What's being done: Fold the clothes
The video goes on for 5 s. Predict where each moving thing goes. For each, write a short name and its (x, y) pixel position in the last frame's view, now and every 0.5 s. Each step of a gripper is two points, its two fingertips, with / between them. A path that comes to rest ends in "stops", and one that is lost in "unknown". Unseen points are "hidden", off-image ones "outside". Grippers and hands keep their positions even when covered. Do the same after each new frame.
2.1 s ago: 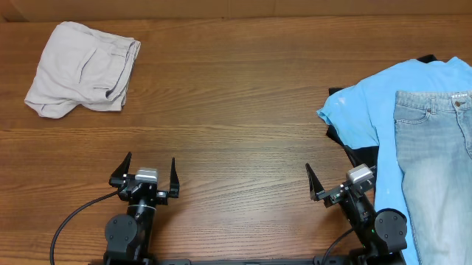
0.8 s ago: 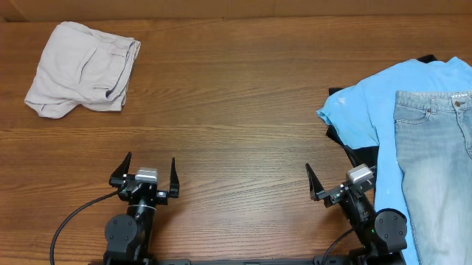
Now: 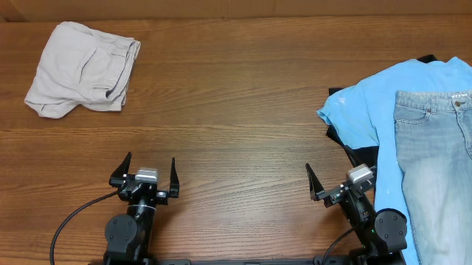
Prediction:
robot's left gripper: (132, 154)/(173, 159) (132, 154)/(173, 159) (136, 152)/(176, 159) (120, 146)/(167, 153) (130, 124)/(175, 133) (145, 120)/(186, 126) (151, 119)/(190, 125) (151, 117)/(190, 123) stops
robot's right gripper: (308, 166)/(345, 148) (308, 166)/(345, 148) (308, 165)/(345, 146) (320, 161)/(359, 144) (306, 126)/(342, 114) (295, 102)/(328, 100) (383, 83)/(413, 104) (390, 100)/(411, 116) (392, 105)/(411, 120) (395, 107)/(412, 115) (393, 109)/(404, 114)

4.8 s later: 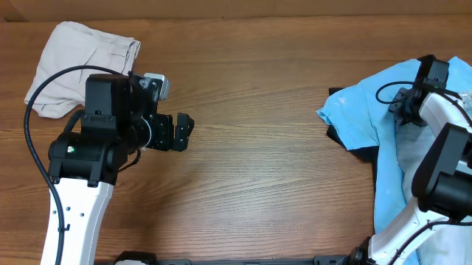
robot's right gripper: (397, 107)/(413, 115) (403, 113)/(404, 113) (423, 101)/(424, 101) (410, 97)/(426, 108) (398, 104)/(410, 110) (391, 105)/(410, 113) (402, 112)/(407, 114) (408, 111)/(415, 117) (396, 98)/(408, 102) (402, 102)/(412, 106) (400, 109)/(406, 111)

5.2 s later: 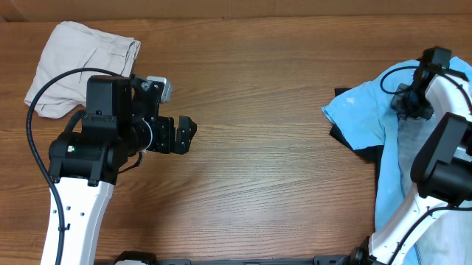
light blue denim shorts: (440, 173) (449, 158) (308, 129) (256, 125) (241, 129) (228, 133) (227, 133) (228, 127) stops
robot's left gripper: (157, 122)/(195, 128) (156, 122)/(195, 127) (111, 88)/(158, 85) (96, 87)/(146, 82) (121, 113)/(159, 107) (105, 152)/(146, 134) (118, 172)/(144, 154) (120, 173)/(150, 153) stops
robot's right gripper: (405, 112)/(405, 112) (444, 70)/(444, 70) (284, 47)/(286, 46) (224, 79)/(270, 62) (313, 68)/(354, 75) (306, 119)/(339, 127) (324, 157)/(326, 159) (314, 127)/(314, 127) (329, 132)/(346, 147) (331, 174)/(339, 182) (326, 175)/(337, 187)

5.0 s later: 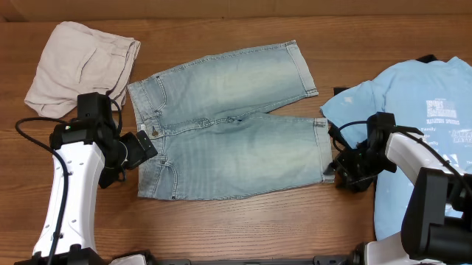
light blue denim shorts: (228, 124) (228, 125) (228, 124) (228, 124) (227, 124) (226, 121) (226, 118) (245, 126) (243, 132) (238, 139) (235, 148)
robot's left gripper: (120, 176)/(152, 154) (119, 175)/(152, 154) (125, 189)/(157, 169) (139, 198)/(161, 182) (140, 198)/(157, 185) (152, 197)/(154, 195) (129, 178)/(132, 176) (123, 182)/(127, 179) (125, 189)/(140, 179) (140, 186)/(159, 175) (157, 169)/(160, 168)
robot's right gripper: (325, 175)/(337, 188) (330, 183)/(331, 184) (334, 170)/(334, 171) (334, 169)/(334, 169) (334, 167)/(334, 167) (334, 168)/(334, 168) (355, 137)/(355, 137) (375, 110)/(375, 110) (354, 96)/(355, 97) (345, 85)/(345, 85) (346, 107)/(346, 107)

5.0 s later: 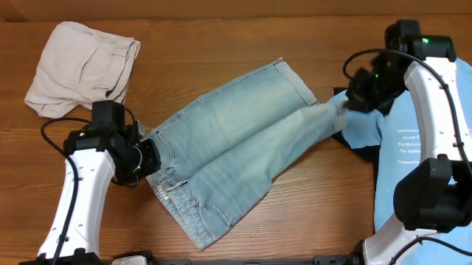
light blue denim shorts: (235, 148) (241, 151) (255, 144) (257, 139) (257, 139) (253, 133) (229, 121) (229, 119) stops
robot's left gripper: (157, 169)/(160, 168) (159, 180)/(163, 178) (170, 161)/(170, 160) (140, 99)/(147, 96) (178, 125)/(178, 125) (171, 126)/(171, 126) (153, 111)/(153, 111) (152, 108)/(154, 107) (142, 116)/(147, 114) (108, 133)/(123, 126) (93, 153)/(117, 141)
robot's right gripper: (346, 107)/(346, 107) (367, 124)/(370, 125) (363, 130)/(393, 142) (353, 116)/(379, 129) (341, 131)/(365, 144) (335, 132)/(357, 145) (321, 146)/(335, 152) (318, 145)/(319, 145) (321, 139)/(336, 147) (323, 163)/(339, 173) (319, 169)/(333, 178)

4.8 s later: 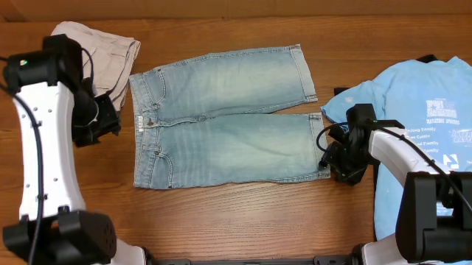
robot's left gripper: (99, 142)/(118, 133) (113, 179)/(139, 164) (136, 193)/(159, 179) (136, 188)/(153, 176) (137, 185)/(155, 173) (134, 191)/(142, 181) (130, 200)/(145, 180) (129, 195)/(141, 177) (137, 156)/(138, 156) (119, 182)/(130, 170) (133, 191)/(145, 178)
robot's right gripper: (320, 169)/(335, 179) (323, 176)/(328, 179) (322, 173)/(326, 176) (322, 173)/(326, 175) (322, 173)/(326, 175) (321, 172)/(324, 175) (321, 171)/(324, 174) (322, 163)/(325, 166) stops

